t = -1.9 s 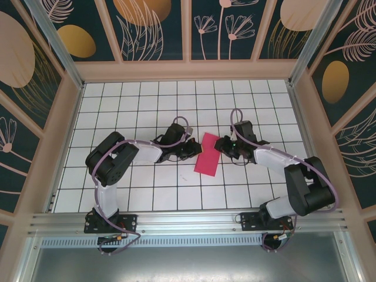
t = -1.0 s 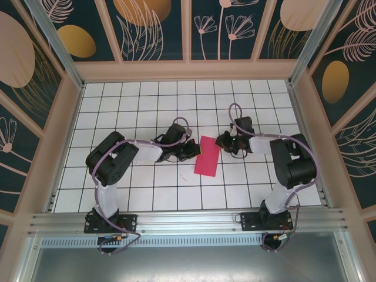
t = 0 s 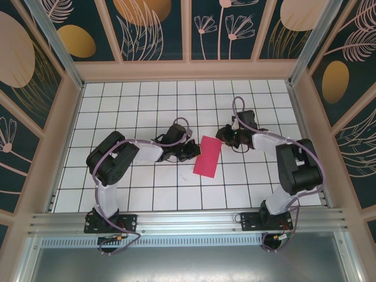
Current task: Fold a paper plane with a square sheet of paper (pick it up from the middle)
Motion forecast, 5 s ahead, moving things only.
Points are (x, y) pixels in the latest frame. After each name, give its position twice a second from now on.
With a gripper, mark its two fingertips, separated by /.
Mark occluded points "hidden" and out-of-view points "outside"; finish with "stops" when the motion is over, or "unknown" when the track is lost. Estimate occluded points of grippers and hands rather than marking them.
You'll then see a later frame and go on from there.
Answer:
red folded paper: (208, 156) (208, 157) (207, 157) (207, 157) (208, 157) (209, 156) (206, 156) (201, 157) (196, 157) stops
robot's left gripper: (200, 153)/(201, 153) (200, 153)/(201, 153) (201, 153)/(201, 153) (200, 154)/(200, 154) (201, 153)/(202, 153) (201, 153)/(201, 153) (201, 153)/(201, 153) (196, 152)/(196, 152) (189, 154)/(190, 154) stops
robot's right gripper: (217, 136)/(219, 138) (212, 159)/(215, 161) (209, 159)/(212, 161) (208, 168)/(211, 169) (210, 174)/(212, 175) (222, 142)/(225, 144) (220, 139)/(222, 142) (210, 133)/(215, 135) (195, 169)/(203, 165) (187, 174)/(199, 165) (189, 169)/(196, 163)

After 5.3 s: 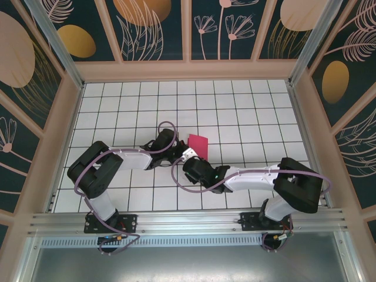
robot's left gripper: (191, 153)/(191, 153) (185, 153)/(190, 149) (174, 146)/(180, 142) (183, 155)/(184, 155) (189, 165)/(190, 165) (190, 168)/(191, 167) (192, 166)/(192, 166) stops
robot's right gripper: (191, 166)/(193, 164) (189, 165)/(190, 165) (186, 162)/(187, 162) (197, 165)/(197, 165) (197, 160)/(197, 160) (199, 160)/(200, 160) (202, 157)/(203, 157) (203, 158)/(203, 158) (203, 160)/(204, 160) (205, 158)/(206, 158) (206, 155)/(206, 155)

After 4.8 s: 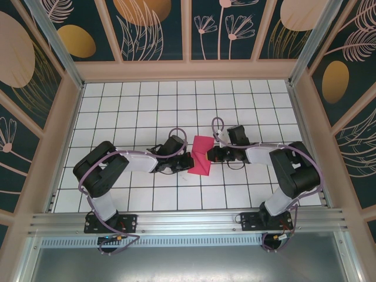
robot's left gripper: (193, 165)/(193, 165) (193, 165)/(193, 165) (194, 164)/(194, 164) (193, 164)/(194, 164) (193, 164)/(194, 164) (193, 164)/(194, 164) (200, 150)/(200, 150) (200, 154)/(201, 154) (199, 156)/(200, 155) (196, 151)/(197, 150) (195, 152)/(196, 152)

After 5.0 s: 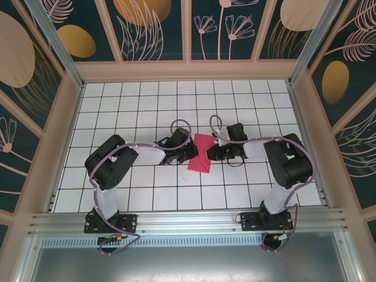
robot's left gripper: (195, 152)/(196, 152) (198, 143)/(199, 142) (195, 150)/(196, 149) (198, 145)/(198, 145) (202, 156)/(203, 156) (202, 159)/(203, 159) (204, 158)/(204, 158) (204, 165)/(204, 164) (205, 162)/(205, 162) (208, 166)/(208, 165) (207, 166)/(208, 166)

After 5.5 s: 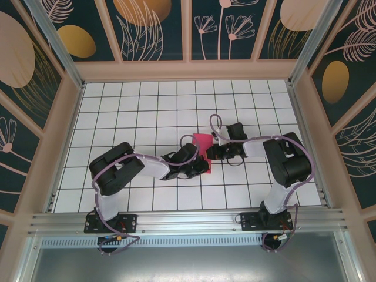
robot's left gripper: (208, 168)/(209, 168) (209, 170)/(209, 169) (209, 171)/(209, 171) (209, 171)/(211, 170) (192, 148)/(193, 147) (201, 152)/(201, 152) (201, 154)/(202, 154) (201, 154)/(203, 153) (203, 155)/(204, 154) (202, 158)/(203, 158) (199, 154)/(200, 153)
robot's right gripper: (205, 156)/(206, 156) (205, 156)/(206, 156) (205, 156)/(206, 156) (205, 156)/(206, 156) (204, 151)/(209, 150) (210, 150)/(213, 150) (202, 165)/(204, 165) (206, 168)/(207, 168) stops

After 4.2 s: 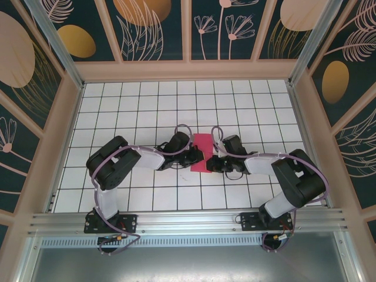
robot's left gripper: (203, 158)/(204, 157) (202, 157)/(202, 157) (196, 151)/(197, 150) (192, 146)/(193, 145) (203, 154)/(203, 153) stops
robot's right gripper: (206, 167)/(208, 167) (207, 166)/(208, 167) (207, 166)/(207, 166) (207, 166)/(207, 166) (207, 166)/(207, 166) (203, 162)/(204, 162) (203, 165)/(205, 165) (209, 171)/(210, 171) (212, 157)/(218, 159) (211, 154)/(217, 157) (210, 154)/(216, 156)

